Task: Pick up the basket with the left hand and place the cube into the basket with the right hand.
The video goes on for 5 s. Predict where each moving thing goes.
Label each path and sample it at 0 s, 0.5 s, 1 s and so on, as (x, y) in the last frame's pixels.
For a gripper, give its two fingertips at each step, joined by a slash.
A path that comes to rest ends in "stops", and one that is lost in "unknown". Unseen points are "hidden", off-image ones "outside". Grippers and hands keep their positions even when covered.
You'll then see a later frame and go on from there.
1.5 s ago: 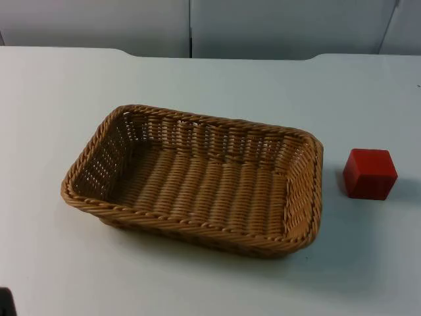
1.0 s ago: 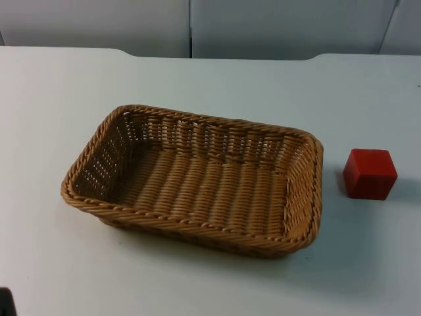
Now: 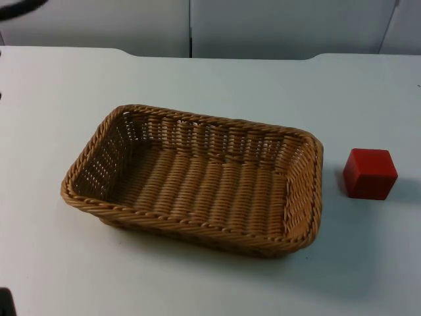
brown wicker basket: (195, 181) (195, 181) (195, 181) (195, 181) (195, 181) (195, 181) (195, 181) (196, 181) (201, 182) (215, 185) (207, 165)
robot's left gripper: outside (39, 121)/(39, 121) (54, 144)/(54, 144) (87, 134)/(87, 134) (128, 143)/(128, 143) (105, 124)/(105, 124) (85, 154)/(122, 158) (91, 147)/(125, 151) (102, 168)/(113, 170) (116, 168)/(124, 169) (116, 129)/(124, 129)

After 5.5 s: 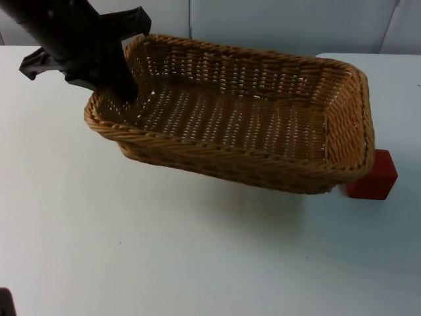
brown wicker basket: (232, 113) (230, 114) (228, 107) (228, 107) (227, 106) (227, 104) (226, 103) (225, 100) (221, 88) (218, 82) (218, 81)
robot's left gripper: (128, 98)/(135, 95) (128, 97)/(136, 95) (128, 92)/(135, 90) (128, 92)/(135, 90) (128, 90)/(135, 88) (128, 90)/(135, 88) (128, 89)/(135, 87) (128, 88)/(135, 86) (125, 75)/(132, 73) (124, 71)/(131, 69) (124, 71)/(131, 69)

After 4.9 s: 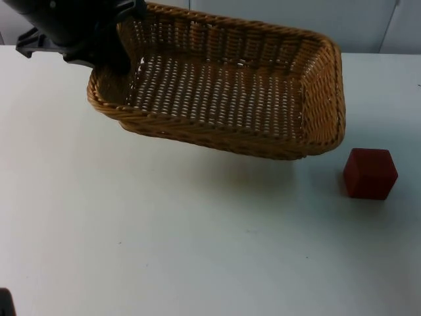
brown wicker basket: (218, 81) (218, 81) (215, 75) stops
red cube: (370, 174) (370, 174) (370, 174) (370, 174) (370, 174) (370, 174) (371, 172) (371, 171) (373, 171) (380, 166) (377, 136)
robot's left gripper: (124, 71)/(131, 69) (124, 71)/(131, 69) (122, 66)/(129, 64) stops
robot's right gripper: outside outside (409, 151)/outside (389, 161)/outside (379, 154)/outside (371, 134)/(416, 153) (359, 171)/(403, 187) (356, 169)/(398, 182) (356, 162)/(394, 173) (356, 183)/(386, 190) (365, 131)/(395, 137)

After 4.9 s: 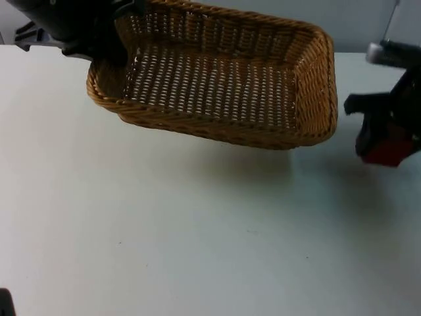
red cube: (385, 142) (343, 115) (301, 88) (268, 66) (266, 77) (252, 116) (258, 115) stops
robot's right gripper: (360, 164)/(390, 168) (357, 8)/(384, 24) (264, 18)/(292, 33) (243, 73)/(271, 82) (246, 72)/(273, 81) (239, 68)/(279, 80) (241, 28)/(281, 40) outside outside stops

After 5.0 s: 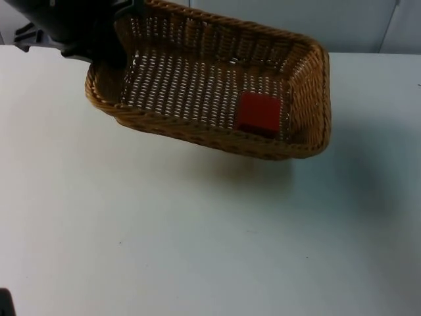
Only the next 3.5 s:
brown wicker basket: (209, 80) (212, 152) (211, 165) stops
red cube: (258, 117) (259, 186) (253, 190) stops
robot's left gripper: (120, 63)/(128, 61) (124, 125)/(131, 124) (111, 127)/(147, 119) (100, 13)/(130, 9) outside outside stops

